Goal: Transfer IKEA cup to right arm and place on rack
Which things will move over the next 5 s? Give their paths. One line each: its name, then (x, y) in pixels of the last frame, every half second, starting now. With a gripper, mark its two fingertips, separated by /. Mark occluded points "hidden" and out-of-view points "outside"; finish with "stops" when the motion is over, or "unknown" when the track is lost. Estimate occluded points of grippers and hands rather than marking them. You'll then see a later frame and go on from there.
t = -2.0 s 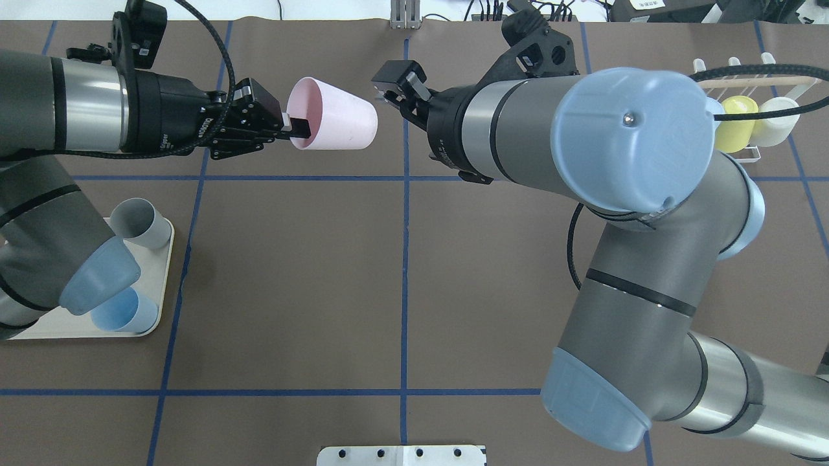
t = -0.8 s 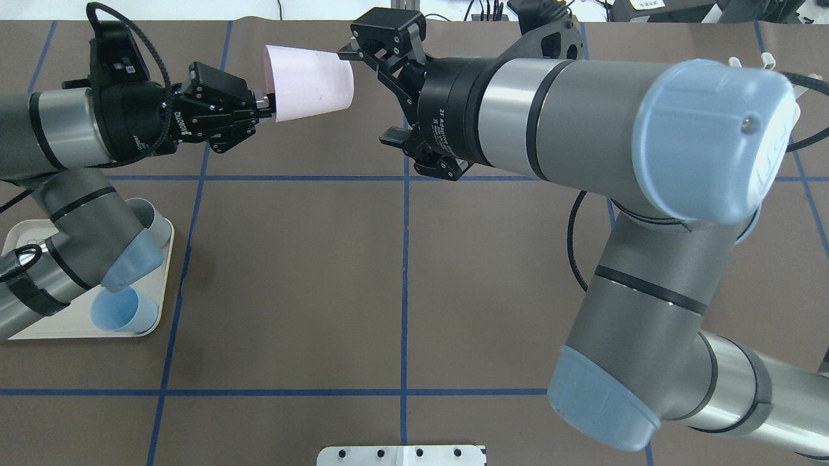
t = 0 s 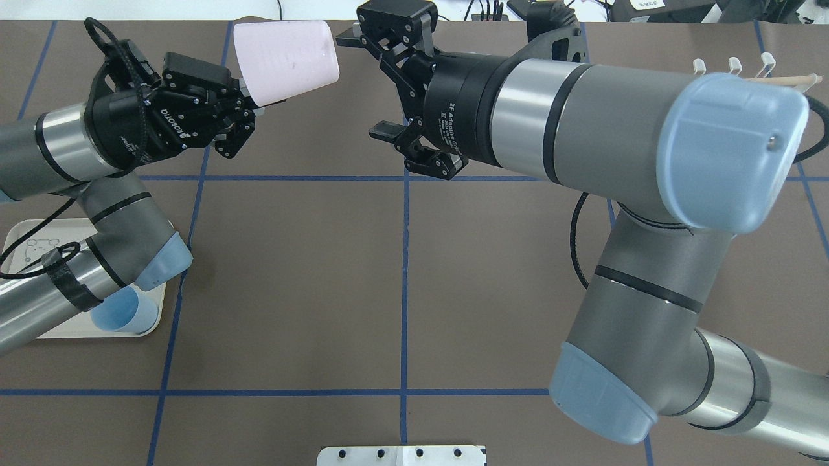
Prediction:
pink cup: (286, 61) (291, 68) (306, 78) (317, 85) (329, 90) (334, 91) (332, 91) (332, 87) (332, 82) (396, 71) (471, 60)
robot's left gripper: (283, 90)/(283, 89) (292, 98)/(291, 97) (303, 104)/(302, 103) (315, 117)/(314, 115) (326, 120)/(326, 119) (330, 122)/(330, 120) (331, 122)/(330, 121) (334, 127)/(330, 117) (336, 145)/(314, 101) (330, 144)/(309, 100) (328, 142)/(307, 99)
robot's right gripper: (346, 43)/(376, 126) (346, 41)/(374, 125) (347, 39)/(374, 124) (347, 37)/(374, 122) (347, 37)/(374, 122) (346, 35)/(372, 121) (345, 40)/(365, 115) (342, 44)/(359, 108) (345, 40)/(361, 104) (387, 26)/(402, 86) (469, 20)/(498, 61)

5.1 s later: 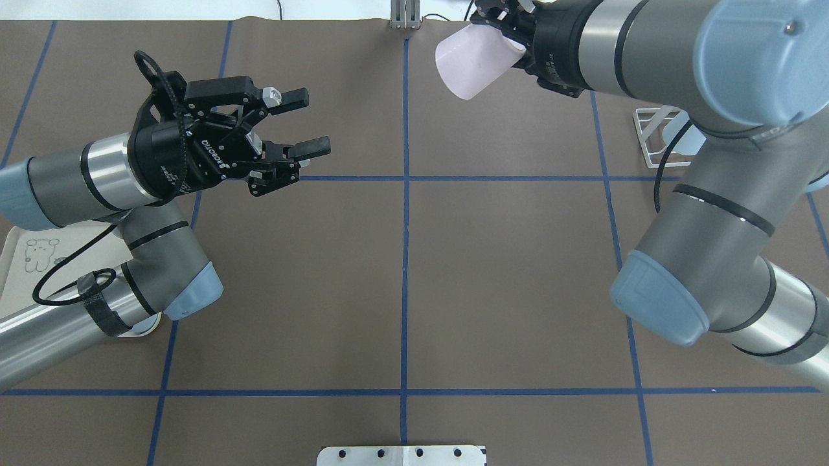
pink cup: (479, 58) (558, 33) (636, 13) (676, 9) (694, 18) (706, 31) (709, 36) (713, 42) (716, 48) (714, 51) (710, 56)
robot's right gripper: (478, 18)/(508, 56) outside/(587, 17) outside outside outside (692, 17)/(730, 16) (690, 18)/(727, 17) (695, 23)/(731, 22) (698, 29)/(734, 29) (697, 33)/(733, 32) (692, 40)/(728, 39)

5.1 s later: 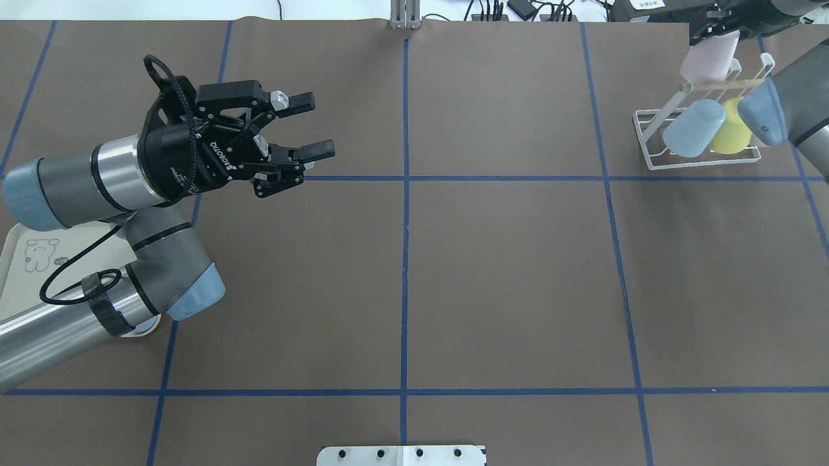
pink cup: (710, 57) (706, 62) (705, 65) (701, 71) (691, 75) (688, 80) (688, 80) hidden hidden hidden (688, 80)
robot's left gripper: (332, 146)/(313, 103) (332, 146)/(313, 103) (332, 146)/(313, 103) (333, 146)/(314, 103) (333, 145)/(314, 102) (333, 140)/(315, 97) (325, 119)/(322, 87) (219, 85)/(228, 68) (108, 84)/(126, 84) (74, 89)/(101, 92) (105, 147)/(137, 149)
robot's right gripper: (691, 40)/(727, 40) (688, 45)/(723, 45) (686, 50)/(721, 49) (684, 54)/(719, 53) (682, 57)/(731, 54) (644, 34)/(693, 42) (537, 44)/(587, 67) (484, 74)/(534, 97) (478, 83)/(527, 106) (474, 90)/(523, 112) (473, 93)/(522, 114)

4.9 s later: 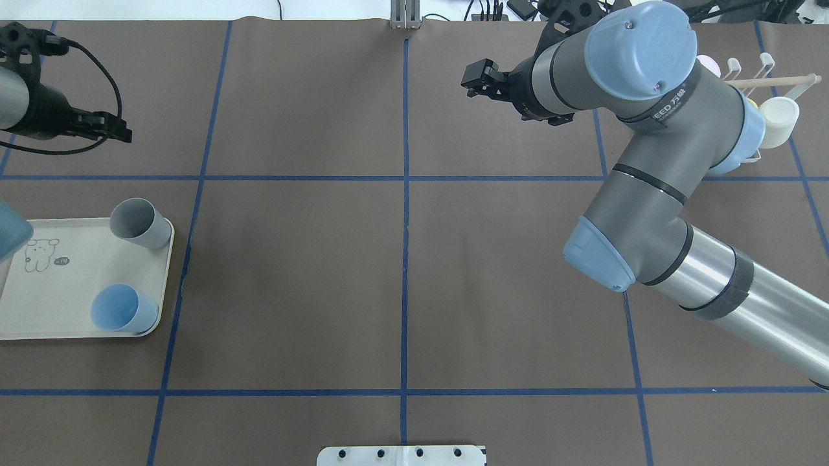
grey cup: (140, 224) (140, 224) (140, 224) (140, 224) (140, 224) (140, 226) (145, 194) (201, 164) (286, 132) (326, 102) (339, 87)
robot's left gripper: (98, 134)/(129, 137) (112, 179)/(144, 182) (95, 198)/(132, 200) (89, 205)/(133, 207) (103, 222)/(142, 224) (123, 227)/(125, 227) (107, 201)/(109, 201) (196, 167)/(198, 167) (299, 135)/(300, 134) (327, 118)/(327, 116) (337, 114)/(336, 112)
robot's right gripper: (473, 92)/(522, 113) (472, 93)/(521, 114) (471, 95)/(520, 116) (470, 95)/(519, 116) (470, 95)/(519, 115) (470, 95)/(519, 115) (470, 95)/(519, 115) (469, 93)/(519, 114) (465, 85)/(514, 111) (457, 70)/(503, 109) (438, 39)/(473, 99)

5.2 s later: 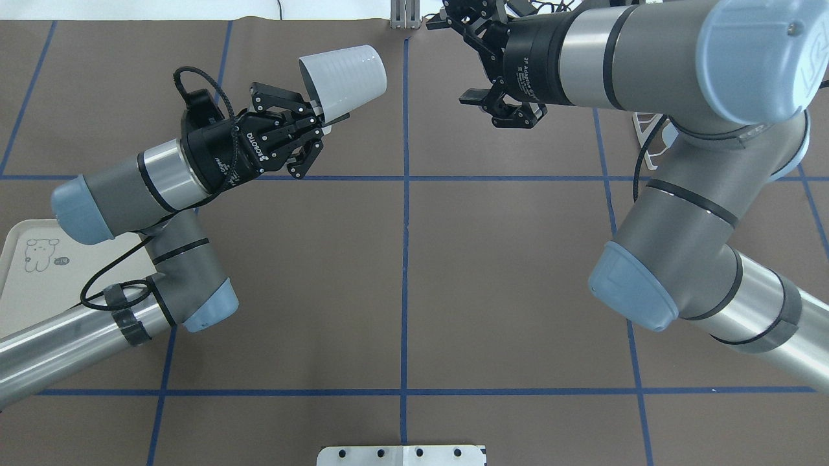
grey cup: (343, 83) (363, 81) (384, 79) (389, 79) (390, 79) (394, 78) (399, 78) (403, 78) (401, 79) (401, 76) (427, 44)
robot's left gripper: (347, 108)/(346, 106) (376, 96)/(375, 94) (387, 104)/(387, 101) (392, 110)/(391, 108) (393, 110)/(392, 107) (396, 108)/(395, 105) (402, 108)/(401, 106) (405, 108)/(404, 105) (405, 107)/(404, 105) (408, 127)/(395, 88) (402, 138)/(383, 84)
robot's right gripper: (433, 27)/(464, 94) (429, 21)/(456, 92) (425, 17)/(449, 90) (419, 18)/(443, 92) (417, 20)/(439, 95) (415, 19)/(436, 95) (413, 24)/(434, 99) (412, 25)/(433, 100) (411, 35)/(426, 92) (411, 36)/(424, 89) (434, 8)/(445, 63)

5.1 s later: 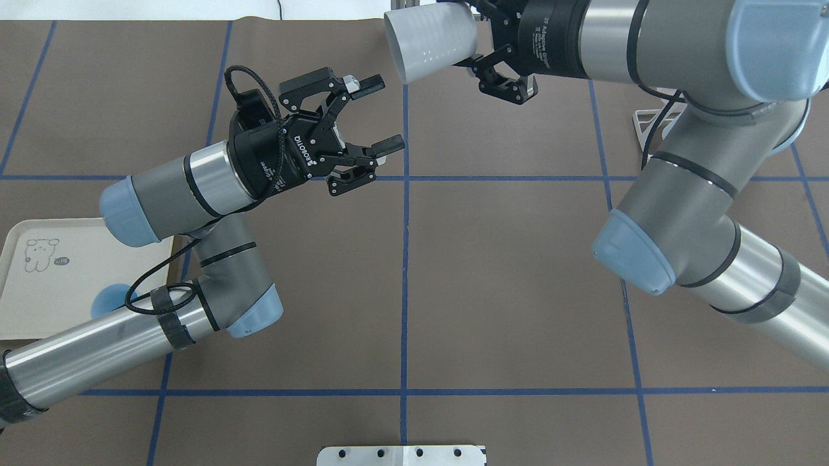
grey cup: (430, 40) (526, 10) (626, 3) (715, 6) (754, 31) (752, 46) (747, 54) (744, 59) (744, 62) stops
robot's right gripper: (442, 2)/(452, 57) outside/(542, 13) outside outside (743, 2)/(784, 1) (740, 16)/(780, 16) (733, 23)/(772, 22) (730, 29)/(769, 28) (733, 31)/(772, 29) (727, 35)/(766, 32) (723, 34)/(762, 32)

